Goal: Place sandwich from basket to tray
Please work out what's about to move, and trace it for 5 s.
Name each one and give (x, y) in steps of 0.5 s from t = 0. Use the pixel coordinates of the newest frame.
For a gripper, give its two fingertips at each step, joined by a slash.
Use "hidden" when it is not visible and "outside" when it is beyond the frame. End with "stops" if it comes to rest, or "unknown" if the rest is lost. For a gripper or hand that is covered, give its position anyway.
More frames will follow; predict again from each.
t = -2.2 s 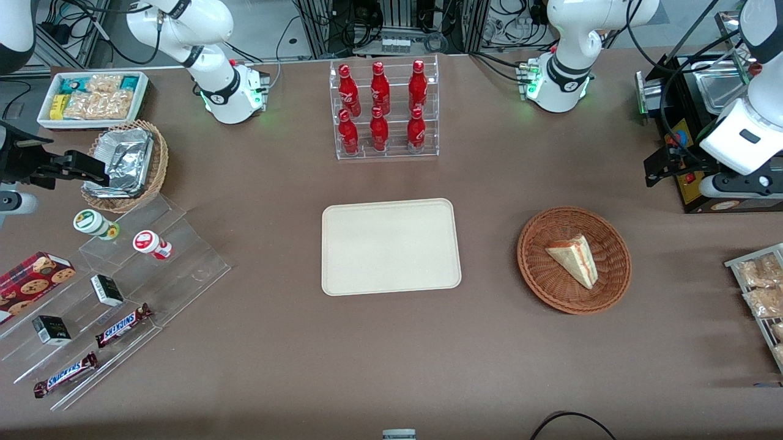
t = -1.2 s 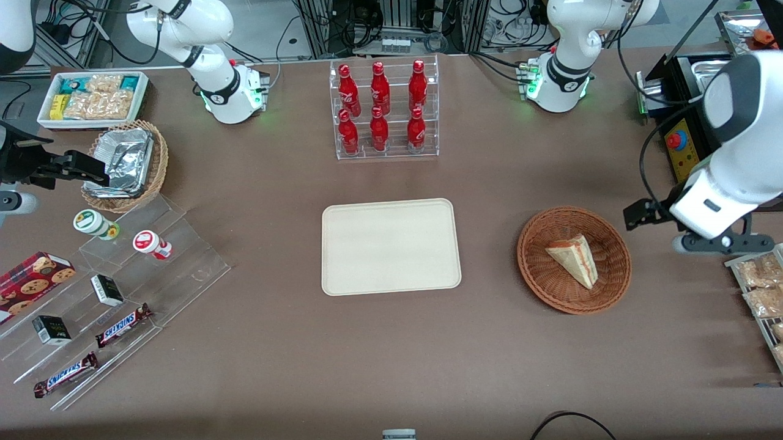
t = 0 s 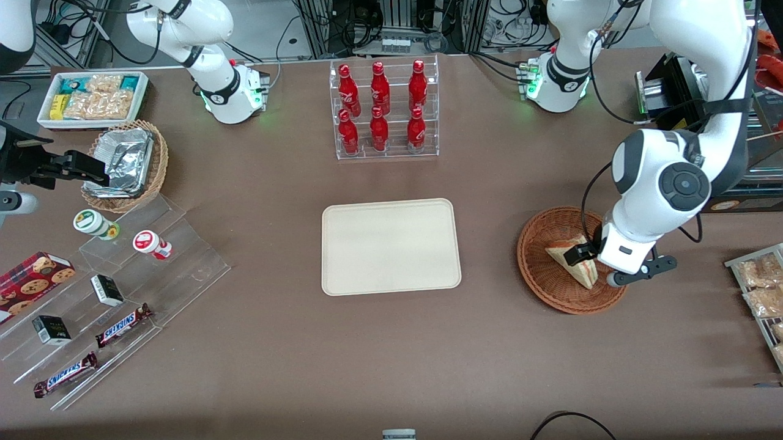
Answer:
triangular sandwich: (575, 259) (575, 259) (575, 259) (575, 259) (574, 261) (571, 260) (504, 260) (447, 254) (395, 247) (390, 242) (389, 241)
gripper: (572, 262)/(606, 250) (567, 259)/(598, 247) (569, 257)/(598, 243) (563, 256)/(592, 242) (565, 258)/(579, 251) (570, 254)/(578, 250) (496, 238)/(504, 237) (424, 235)/(431, 235) (392, 232)/(399, 233) (388, 231)/(394, 232) (373, 232)/(400, 234)

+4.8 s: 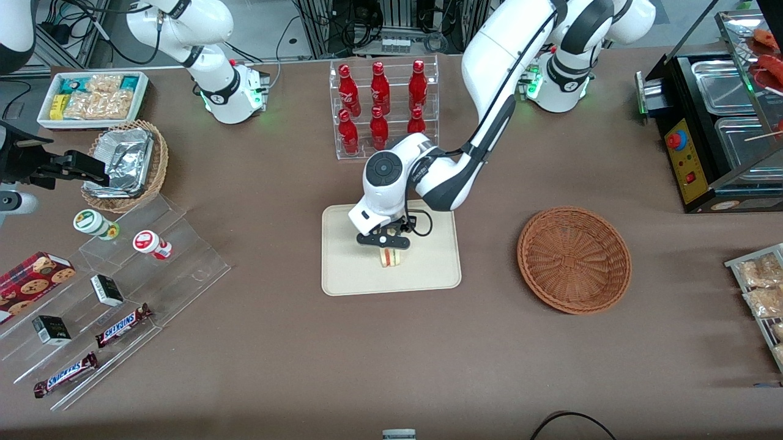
gripper: (380, 231)/(398, 233) (376, 228)/(412, 228) (445, 221)/(487, 215) (545, 197)/(591, 195) (602, 179)/(652, 181) (621, 180)/(671, 182) (645, 186)/(698, 186) (650, 197)/(702, 197) (646, 196)/(697, 198) stops

